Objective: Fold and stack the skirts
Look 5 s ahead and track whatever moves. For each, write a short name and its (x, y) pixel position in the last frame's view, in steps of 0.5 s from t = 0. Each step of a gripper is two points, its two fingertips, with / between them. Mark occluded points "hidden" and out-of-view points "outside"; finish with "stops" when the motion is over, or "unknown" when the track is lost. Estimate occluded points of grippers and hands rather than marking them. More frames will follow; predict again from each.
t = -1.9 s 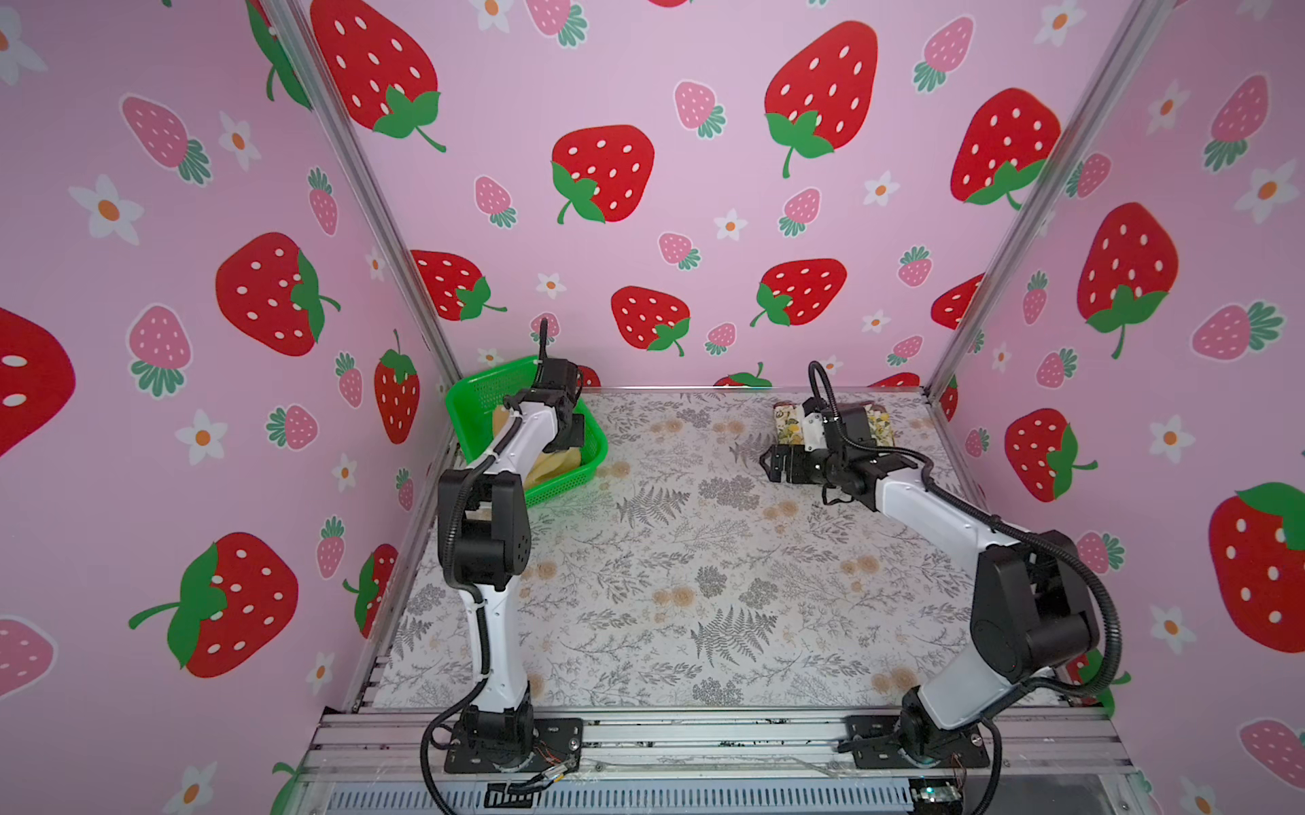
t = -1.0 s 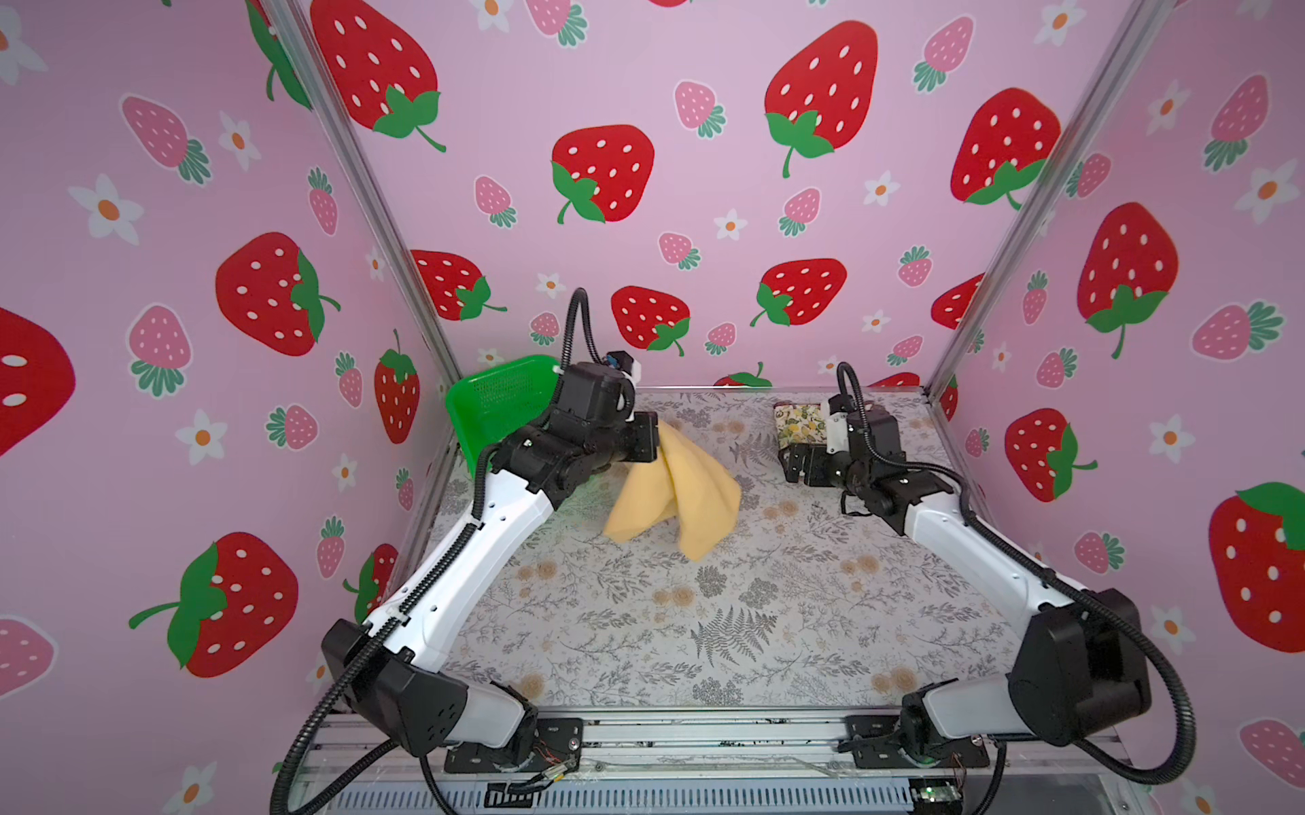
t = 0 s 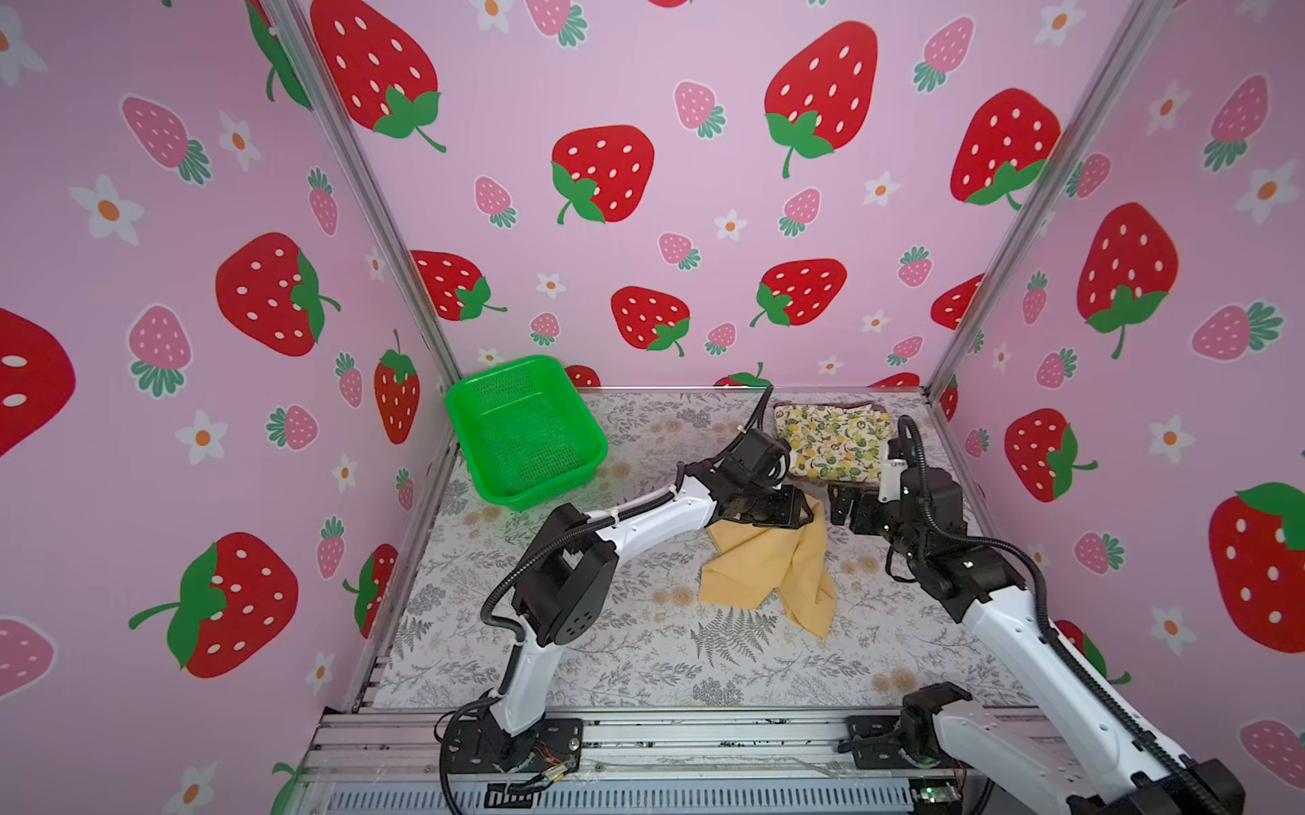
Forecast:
mustard yellow skirt: (773, 562) (767, 548) (769, 548) (769, 548) (771, 546) (748, 538) (750, 542) (753, 544) (757, 544) (757, 542) (737, 538)
robot's left gripper: (795, 513)/(814, 515) (664, 484)/(696, 475) (634, 510)/(664, 496) (616, 511)/(645, 495) (608, 514)/(635, 497) (618, 527)/(643, 513) (638, 526)/(662, 513) (580, 525)/(610, 499) (570, 537)/(597, 509) stops
robot's right gripper: (832, 483)/(881, 491) (750, 545)/(797, 530) (720, 564)/(760, 536) (725, 558)/(751, 536) (735, 530)/(739, 527) (715, 469)/(720, 467) (716, 479)/(757, 464) (676, 540)/(717, 514) (684, 534)/(710, 518) (699, 517)/(709, 511) (701, 505)/(701, 505)

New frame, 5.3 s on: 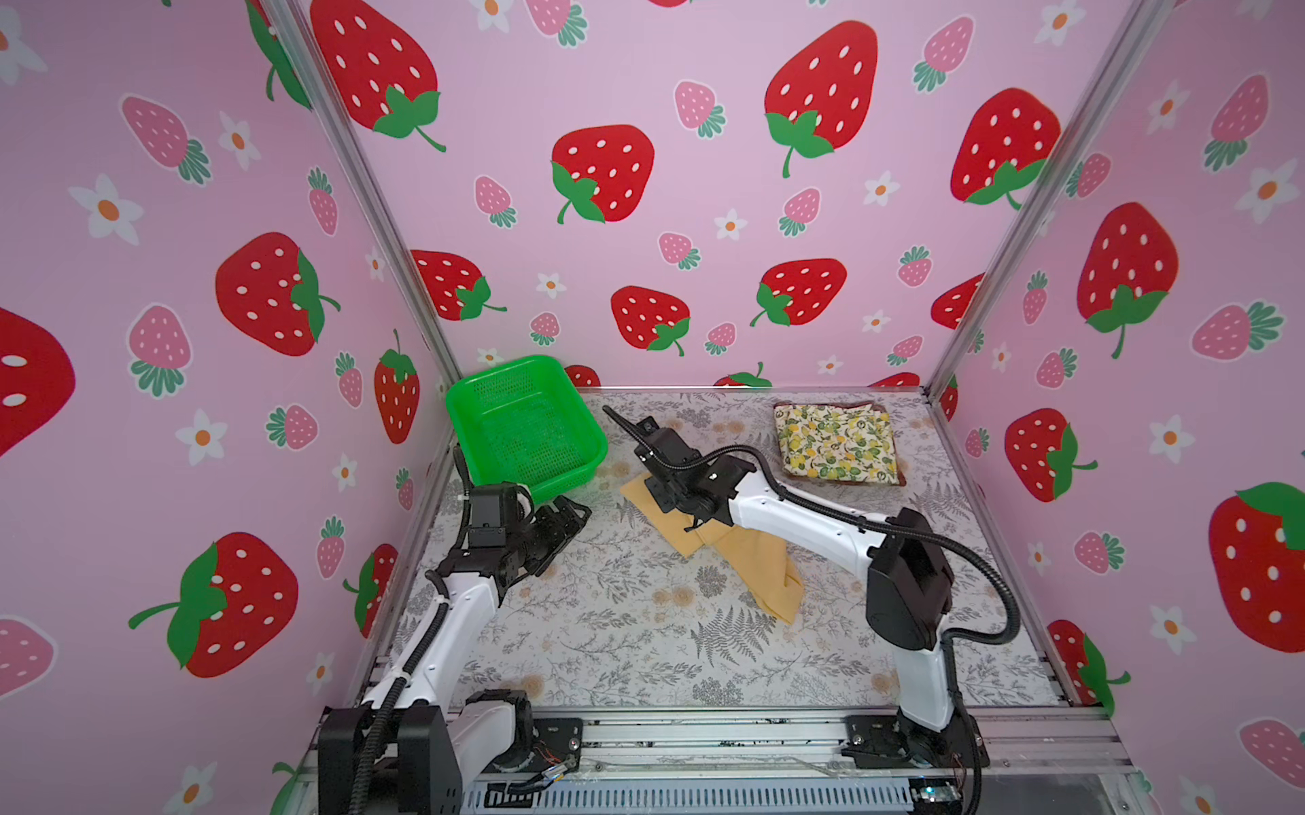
mustard yellow skirt: (726, 536) (718, 540) (711, 544) (761, 524) (780, 520) (787, 520) (789, 520) (786, 519) (783, 518) (752, 523) (739, 533)
robot's left gripper: (563, 538)/(589, 509) (556, 535)/(582, 506) (560, 535)/(585, 507) (585, 543)/(611, 519) (637, 542)/(668, 525) (679, 517)/(710, 501) (689, 517)/(719, 503) (693, 514)/(718, 502) (706, 508)/(710, 506) (684, 481)/(684, 481) (636, 499)/(636, 499)
robot's right gripper: (670, 470)/(670, 470) (692, 443)/(692, 443) (788, 513)/(788, 513) (845, 467)/(845, 467) (801, 474)/(844, 483) (785, 555)/(827, 564) (785, 568)/(817, 577) (787, 565)/(797, 567) (796, 519)/(797, 519) (817, 490)/(818, 490) (833, 485)/(835, 485)

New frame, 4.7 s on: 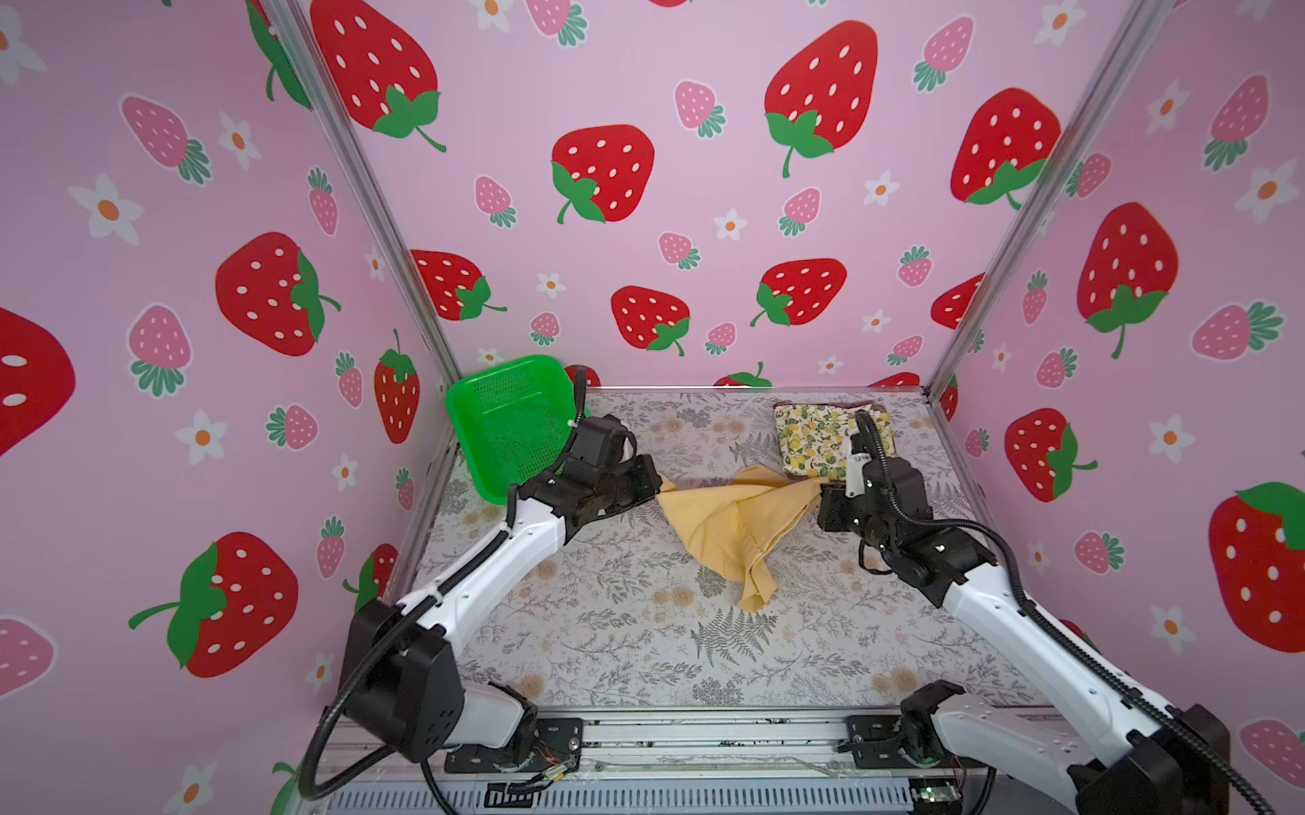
robot's left gripper: (663, 478)/(664, 478) (630, 499)/(631, 498) (658, 490)/(659, 490) (655, 480)/(676, 470) (605, 497)/(641, 477) (586, 533)/(621, 510) (571, 550)/(602, 528) (576, 530)/(597, 514) (576, 533)/(592, 521) (583, 533)/(586, 530) (586, 538)/(586, 538)
robot's right gripper: (824, 486)/(826, 487) (835, 482)/(837, 483) (833, 485)/(865, 493) (762, 517)/(806, 509) (694, 615)/(734, 582) (693, 648)/(722, 616) (705, 655)/(728, 630) stops

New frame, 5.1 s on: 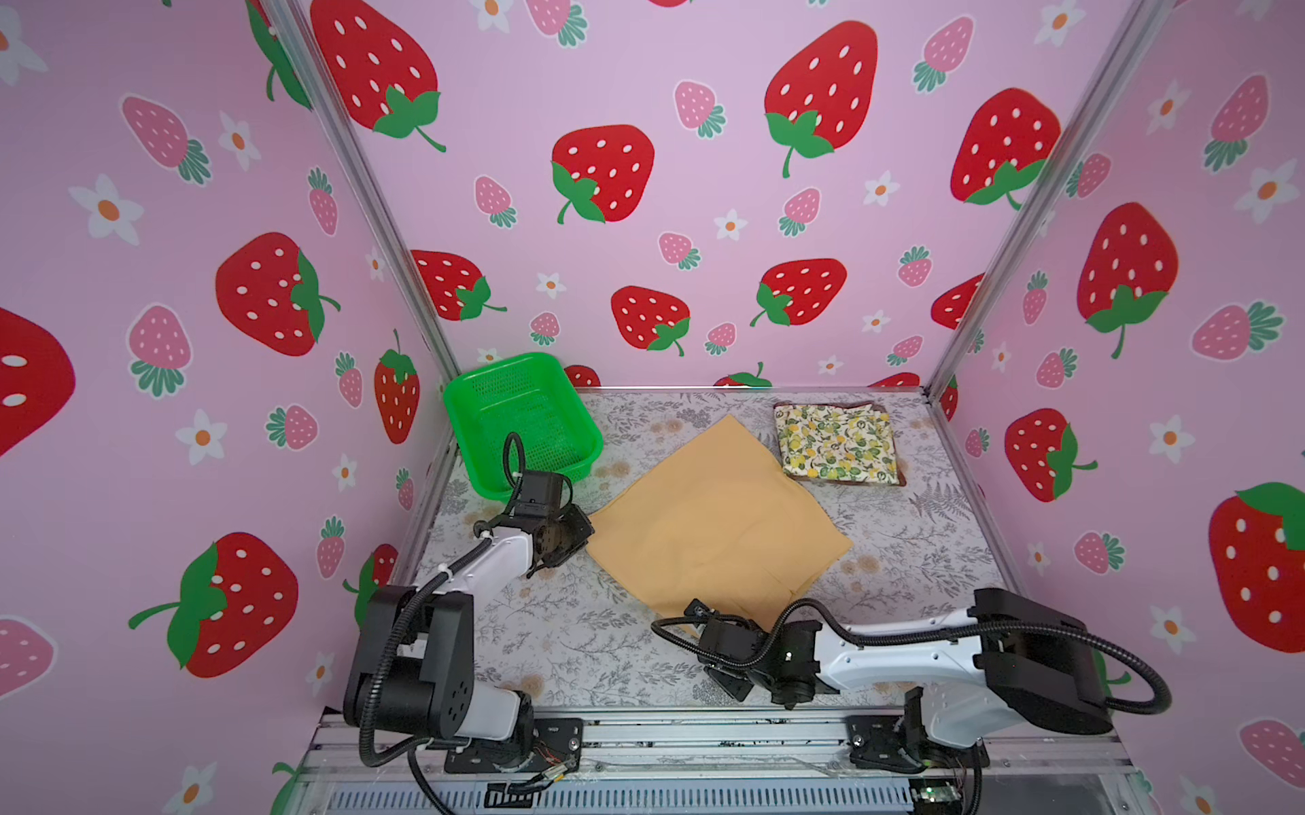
mustard yellow skirt: (718, 526) (717, 526) (716, 528) (712, 529) (693, 533) (674, 538) (671, 541) (678, 544) (681, 541) (677, 532) (673, 528)
robot's left gripper: (586, 531)/(587, 530) (586, 526)/(587, 526) (585, 524)/(585, 524) (582, 524)/(582, 524) (585, 485)/(586, 484) (568, 511)/(569, 511) (577, 515)/(577, 515) (632, 460)/(632, 460) (632, 458)/(633, 457) (625, 450)/(626, 449) (620, 452)/(620, 451)
robot's right gripper: (707, 663)/(728, 639) (714, 661)/(726, 647) (714, 662)/(727, 649) (720, 654)/(722, 653) (728, 613)/(729, 612) (735, 598)/(736, 597) (740, 606)/(741, 605) (766, 584)/(767, 584) (765, 564)/(766, 564) (767, 539)/(769, 539) (763, 525)/(765, 525)

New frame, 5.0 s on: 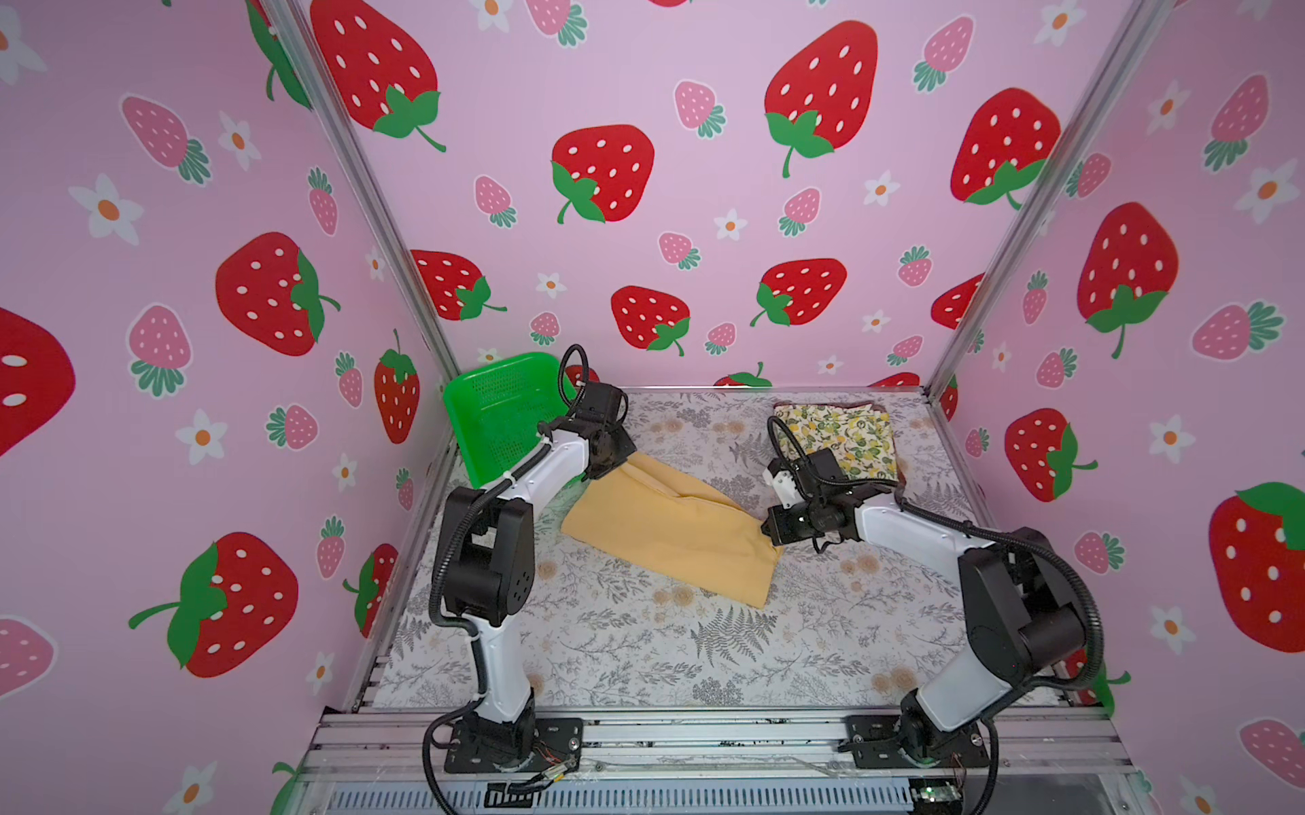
mustard yellow skirt: (673, 528) (677, 524) (682, 520) (683, 520) (683, 520) (683, 520) (693, 524) (702, 528) (712, 532) (707, 532) (694, 542)
robot's left gripper: (620, 452)/(620, 451) (624, 448)/(625, 448) (622, 457)/(639, 445) (625, 448)/(651, 425) (628, 491)/(660, 465) (619, 510)/(652, 485) (617, 518)/(648, 493) (651, 544)/(684, 522) (631, 508)/(670, 488) (625, 541)/(663, 521) (613, 573)/(650, 551)
robot's right gripper: (763, 525)/(765, 525) (769, 527)/(770, 527) (774, 522)/(776, 521) (776, 488)/(793, 488) (760, 533)/(790, 530) (751, 541)/(782, 540) (751, 524)/(782, 525) (760, 520)/(797, 520) (732, 520)/(770, 516) (753, 569)/(792, 569) (740, 552)/(778, 550)

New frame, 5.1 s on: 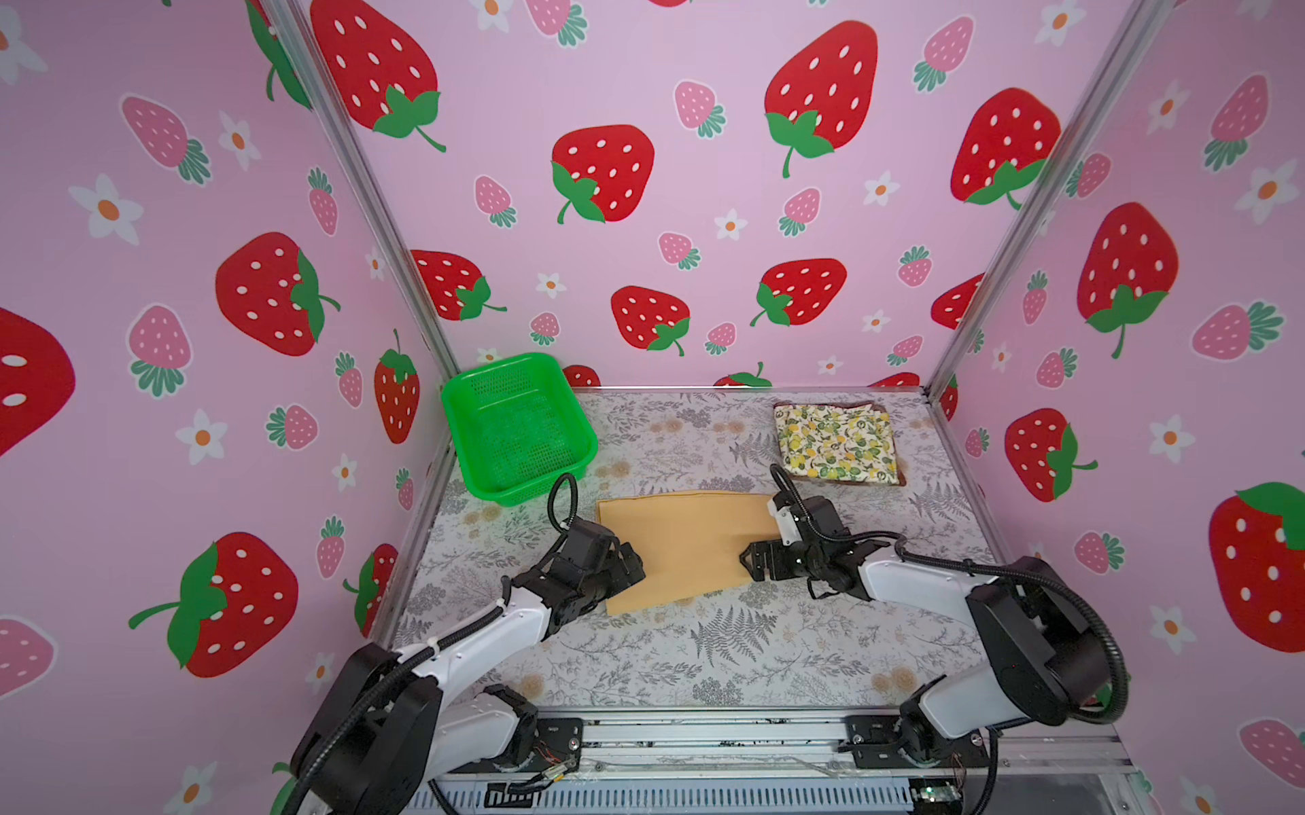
robot's left gripper: (605, 578)/(643, 556) (620, 549)/(658, 528) (629, 579)/(664, 556) (628, 577)/(663, 554) (628, 578)/(662, 554) (619, 602)/(653, 577) (616, 604)/(651, 579) (629, 572)/(667, 550) (643, 579)/(680, 558) stops
robot's right gripper: (741, 553)/(779, 551) (755, 544)/(794, 543) (767, 557)/(807, 558) (767, 532)/(807, 534) (771, 524)/(812, 526) (787, 517)/(828, 522) (786, 521)/(826, 526) (793, 514)/(831, 522) (798, 514)/(835, 522) (793, 522)/(821, 528) (796, 528)/(811, 532)

